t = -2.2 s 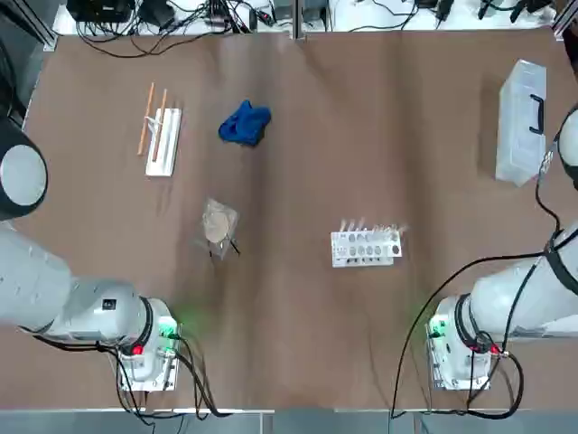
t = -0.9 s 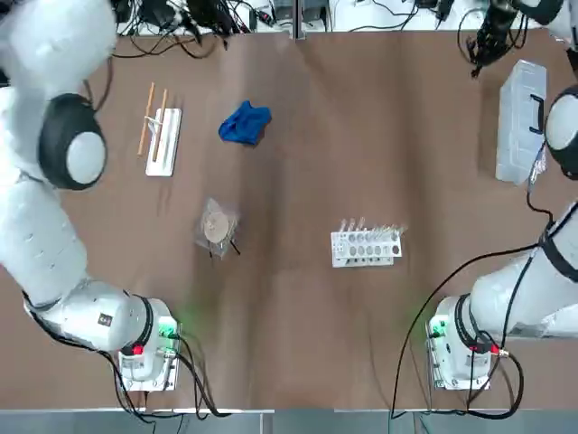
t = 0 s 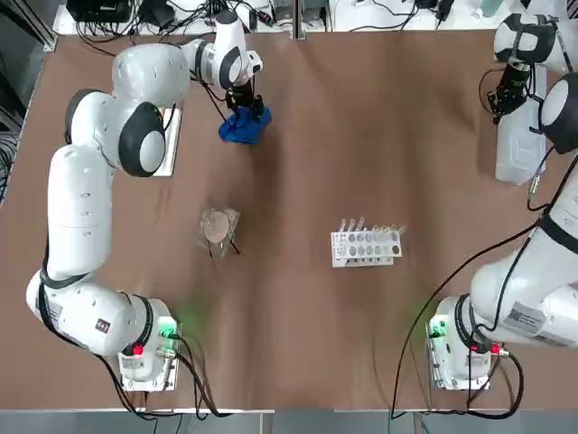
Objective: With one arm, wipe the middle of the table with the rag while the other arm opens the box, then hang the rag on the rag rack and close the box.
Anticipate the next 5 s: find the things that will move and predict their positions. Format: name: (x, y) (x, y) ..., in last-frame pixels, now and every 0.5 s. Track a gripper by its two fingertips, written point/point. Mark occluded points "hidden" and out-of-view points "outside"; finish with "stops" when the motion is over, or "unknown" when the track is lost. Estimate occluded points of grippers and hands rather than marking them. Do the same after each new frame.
blue rag: (245, 124) (242, 124) (222, 99) (194, 89) (249, 112) (301, 133) (323, 137) (297, 119) (279, 113) (233, 86) (175, 75)
clear plastic box with black handle: (522, 122) (522, 122) (523, 122) (528, 124) (535, 124) (540, 125) stops
left gripper: (237, 117)/(258, 118) (246, 114)/(251, 114) (219, 84)/(224, 82) (191, 76)/(196, 74) (249, 101)/(254, 99) (303, 124)/(308, 122) (327, 128)/(332, 126) (295, 108)/(300, 106) (274, 103)/(279, 101) (228, 71)/(233, 69) (168, 59)/(173, 58)
right gripper: (494, 122)/(498, 123) (500, 125)/(504, 126) (515, 111)/(518, 112) (539, 103)/(543, 104) (553, 118)/(556, 119) (562, 114)/(569, 117) (547, 51)/(568, 58) (503, 33)/(534, 33) (493, 15)/(527, 16) (501, 13)/(535, 15) (503, 9)/(536, 12)

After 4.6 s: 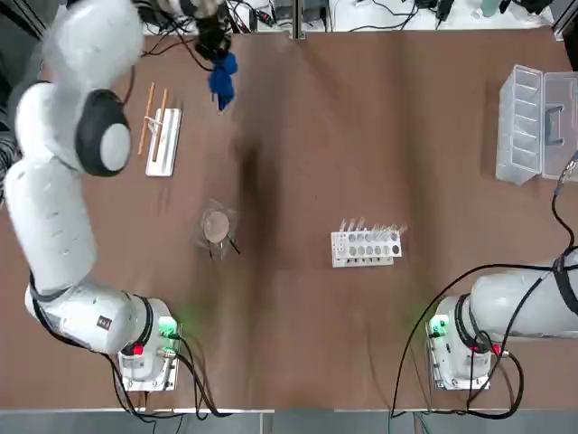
blue rag: (222, 80) (163, 74) (157, 84) (150, 94) (148, 100) stops
clear plastic box with black handle: (540, 125) (540, 125) (540, 125) (540, 125) (540, 125) (540, 125) (540, 125) (540, 125) (540, 125) (538, 124) (525, 121)
left gripper: (217, 63)/(222, 61) (155, 58)/(161, 57) (149, 70)/(155, 69) (143, 82)/(149, 81) (135, 89)/(151, 86) (133, 82)/(154, 79) (134, 57)/(157, 57) outside outside outside outside
right gripper: (502, 13)/(536, 14) (503, 8)/(536, 11) (499, 14)/(532, 16) (495, 19)/(529, 21) (496, 24)/(529, 26) (547, 36)/(567, 44) outside outside outside outside (530, 94)/(532, 98)

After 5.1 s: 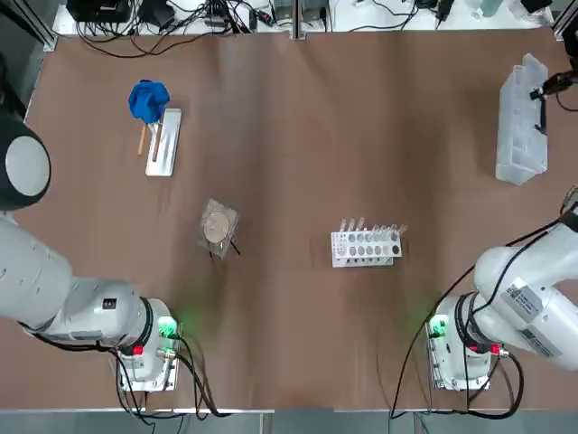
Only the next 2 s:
right gripper: (530, 94)/(532, 98) (525, 88)/(526, 93) (518, 71)/(525, 75) (511, 34)/(530, 38) (505, 5)/(535, 9)

